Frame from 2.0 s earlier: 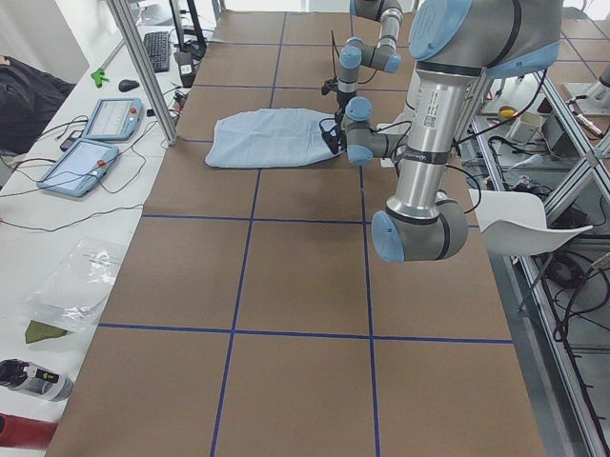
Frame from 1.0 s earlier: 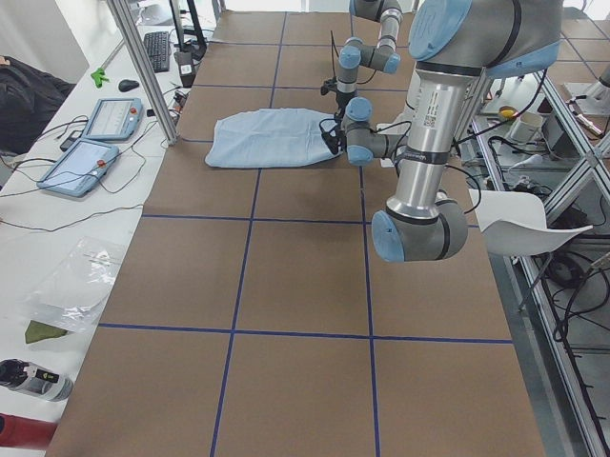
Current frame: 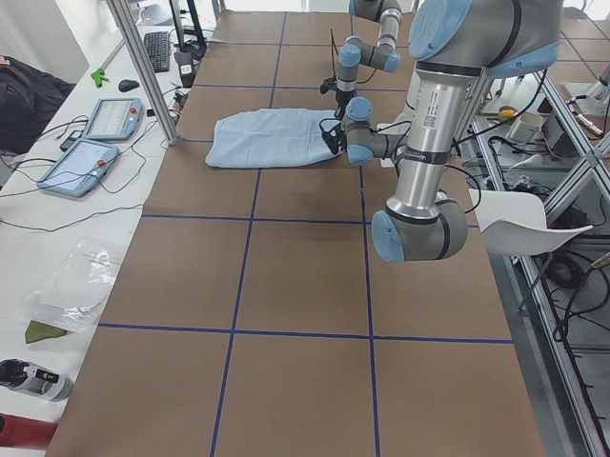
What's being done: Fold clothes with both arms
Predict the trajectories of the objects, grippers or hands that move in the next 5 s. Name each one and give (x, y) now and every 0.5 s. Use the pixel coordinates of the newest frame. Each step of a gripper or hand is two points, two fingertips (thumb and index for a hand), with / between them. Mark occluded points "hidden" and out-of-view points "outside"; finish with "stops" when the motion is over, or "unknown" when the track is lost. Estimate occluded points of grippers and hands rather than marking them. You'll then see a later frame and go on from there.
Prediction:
light blue shirt: (273, 139) (275, 139) (277, 138) (292, 137) (313, 138) (317, 140) (311, 141) (305, 142) stops
robot's left gripper: (343, 149)/(342, 148) (343, 144)/(342, 144) (346, 137)/(346, 136) (357, 133)/(357, 132) (380, 122)/(380, 122) (384, 115)/(384, 115) (347, 117)/(347, 117) (314, 129)/(314, 129) (299, 140)/(299, 139) (283, 146)/(283, 145) (278, 154)/(278, 153)
robot's right gripper: (342, 126)/(342, 126) (340, 122)/(340, 121) (342, 112)/(342, 112) (355, 102)/(355, 102) (372, 94)/(373, 94) (368, 89)/(368, 89) (337, 93)/(337, 93) (303, 97)/(304, 97) (289, 107)/(289, 107) (280, 114)/(280, 114) (277, 118)/(277, 118)

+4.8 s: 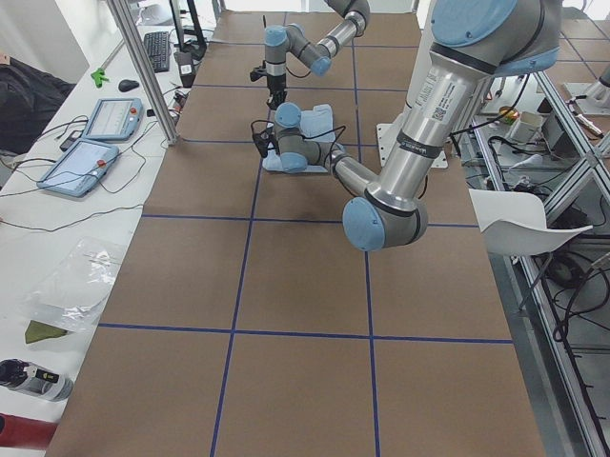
robot's left gripper: (278, 152)/(278, 152) (278, 154)/(276, 150) (273, 157)/(264, 139) (267, 167)/(258, 145) (247, 184)/(245, 161) (227, 219)/(232, 194) (216, 272)/(229, 245) (234, 319)/(247, 287) (243, 335)/(256, 303) (255, 339)/(265, 306) (265, 324)/(272, 291)
robot's right gripper: (278, 117)/(278, 117) (273, 121)/(277, 118) (267, 118)/(277, 110) (265, 104)/(273, 96) (261, 68)/(265, 57) (265, 36)/(265, 26) (285, 20)/(284, 11) (295, 13)/(293, 5) (301, 12)/(300, 4) stops

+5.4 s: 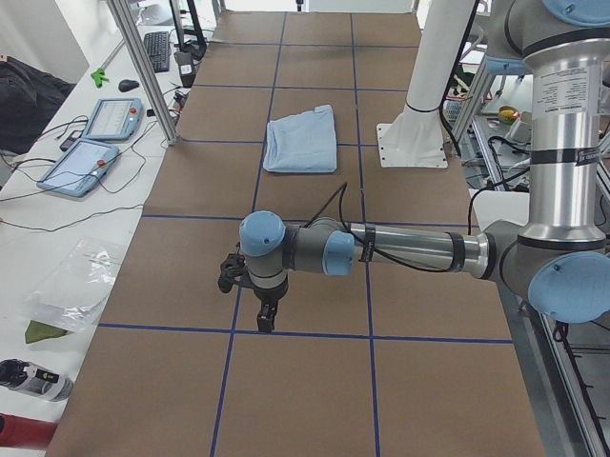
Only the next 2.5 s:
human hand: outside (15, 49)/(24, 46) (57, 62)/(67, 62) (98, 74)/(107, 78) (96, 74)/(104, 79) (95, 74)/(101, 79)

